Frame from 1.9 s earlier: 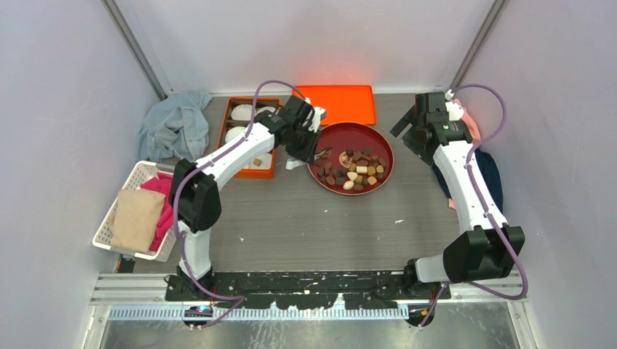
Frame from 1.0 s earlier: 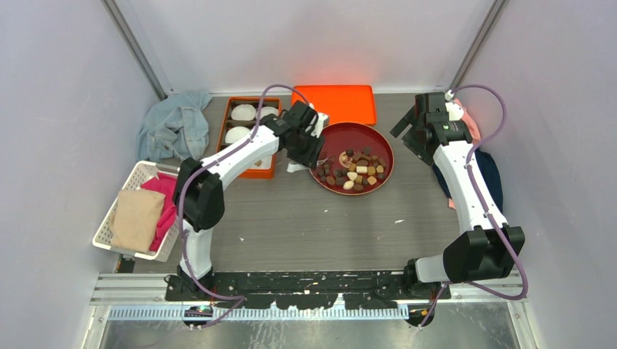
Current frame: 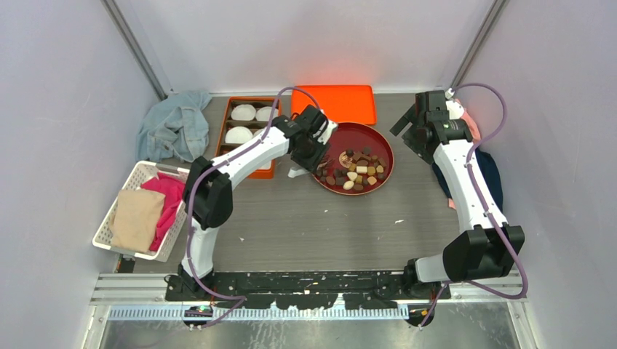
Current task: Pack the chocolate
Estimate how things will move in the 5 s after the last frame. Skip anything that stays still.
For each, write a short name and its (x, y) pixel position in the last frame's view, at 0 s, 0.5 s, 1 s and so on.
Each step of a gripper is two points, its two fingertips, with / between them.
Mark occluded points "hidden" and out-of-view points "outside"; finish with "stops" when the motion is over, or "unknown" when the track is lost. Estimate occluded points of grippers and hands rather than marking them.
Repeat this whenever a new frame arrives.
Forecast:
metal tongs with white handle: (309, 167) (311, 164) (303, 153) (277, 133) (261, 134) (257, 139) (257, 138) (253, 131) (302, 146) (316, 153) (323, 160)
brown chocolate piece: (328, 162) (330, 159) (322, 144) (296, 119) (273, 123) hidden (266, 140) (266, 140) hidden hidden (266, 140)
robot's left gripper: (307, 168)/(314, 172) (308, 167)/(315, 171) (309, 158)/(316, 162) (275, 132)/(283, 134) (258, 136)/(266, 136) (254, 141)/(262, 141) (252, 142)/(263, 142) (252, 134)/(258, 135) (300, 144)/(306, 147) (319, 158)/(325, 161) (321, 160)/(329, 165)

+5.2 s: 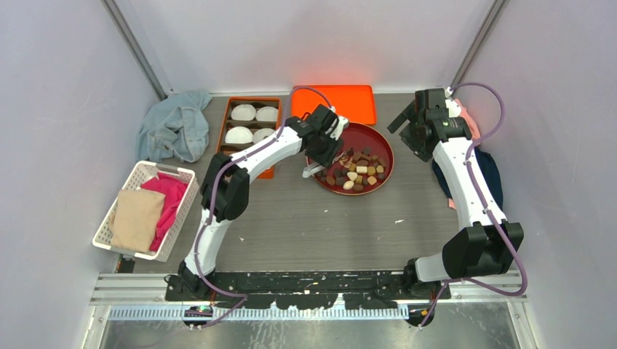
metal tongs with white handle: (325, 163) (331, 161) (333, 159) (324, 153) (295, 143) (247, 137) (232, 143) (232, 145) (232, 144) (231, 135) (269, 140)
dark chocolate piece: (349, 152) (351, 151) (352, 150) (345, 142) (314, 130) (271, 120) hidden hidden hidden (238, 140) hidden
robot's left gripper: (322, 162)/(330, 167) (328, 159)/(336, 164) (330, 158)/(337, 162) (326, 151)/(333, 156) (295, 141)/(303, 145) (243, 137)/(252, 138) (228, 147)/(237, 147) (228, 148)/(237, 148) (227, 148)/(238, 148) (228, 141)/(236, 141) (251, 129)/(259, 130)

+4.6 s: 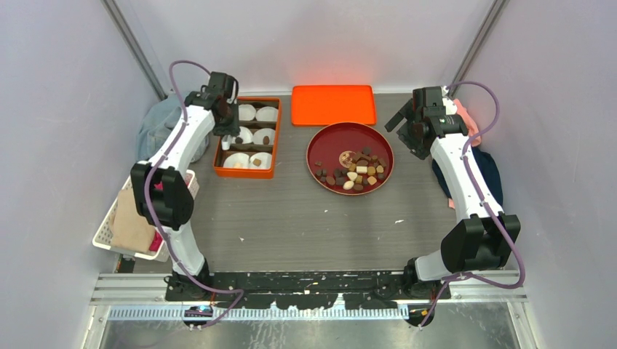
metal tongs with white handle: (230, 132) (283, 143) (304, 157) (305, 168) (305, 170) (311, 169) (310, 168) (306, 172) (303, 176) (303, 174) (309, 172)
robot's left gripper: (228, 135)/(235, 135) (273, 134)/(279, 136) (306, 162)/(312, 165) (302, 170)/(307, 173) (303, 173)/(308, 177) (310, 170)/(315, 173) (308, 168)/(315, 172) (302, 173)/(309, 178) (300, 175)/(307, 180) (300, 174)/(307, 179) (310, 172)/(316, 176)

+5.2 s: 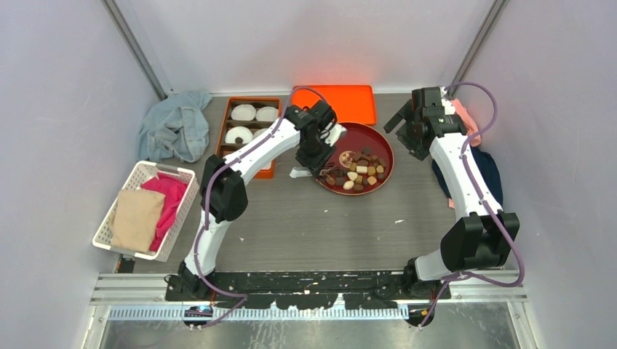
metal tongs with white handle: (312, 172) (317, 176) (318, 175) (321, 176) (322, 177) (319, 172) (309, 157) (284, 136) (258, 121) stops
brown oval chocolate: (338, 174) (339, 174) (340, 174) (342, 174) (343, 173) (342, 168) (334, 150) (306, 123) (271, 107) (263, 108) (265, 111)
robot's left gripper: (311, 172)/(317, 177) (315, 178)/(322, 183) (316, 177)/(323, 182) (320, 178)/(327, 183) (321, 180)/(327, 184) (318, 172)/(323, 176) (313, 163)/(319, 166) (282, 135)/(288, 136) (254, 119)/(261, 118) (256, 121)/(263, 119) (257, 123)/(263, 122)

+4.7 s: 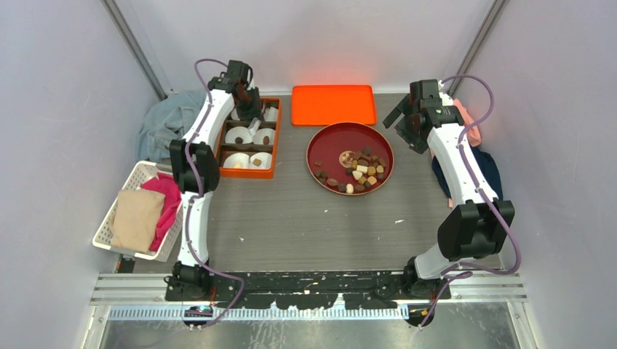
metal tongs with white handle: (258, 121) (259, 122) (259, 122) (258, 121) (255, 116) (261, 106) (299, 145) (314, 162) (318, 170) (320, 176) (323, 177)
robot's left gripper: (256, 121)/(263, 120) (257, 125)/(264, 124) (257, 124)/(263, 123) (255, 124)/(264, 122) (252, 119)/(260, 117) (259, 108)/(267, 108) (299, 146)/(305, 149) (311, 161)/(316, 166) (314, 169)/(320, 176) (318, 173)/(324, 181) (318, 176)/(323, 184)

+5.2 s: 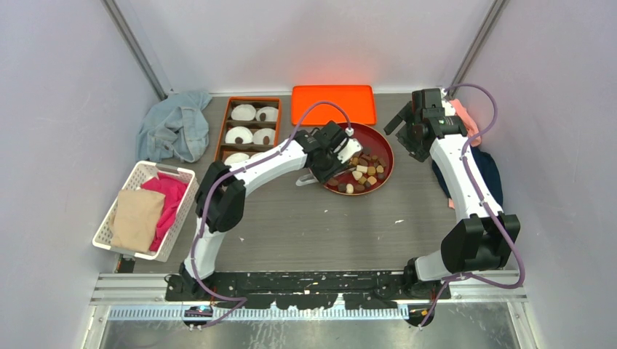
metal tongs with white handle: (324, 177) (326, 178) (325, 178) (324, 174) (318, 164) (277, 138) (244, 128) (235, 123) stops
small dark chocolate piece: (349, 172) (350, 170) (350, 169) (348, 164) (343, 152) (295, 121) hidden hidden hidden hidden hidden
robot's left gripper: (321, 173)/(327, 181) (324, 174)/(329, 182) (323, 175)/(327, 182) (322, 170)/(327, 177) (316, 162)/(322, 167) (280, 138)/(288, 142) (235, 126)/(244, 126) (231, 123)/(239, 122) (233, 127)/(242, 126) stops

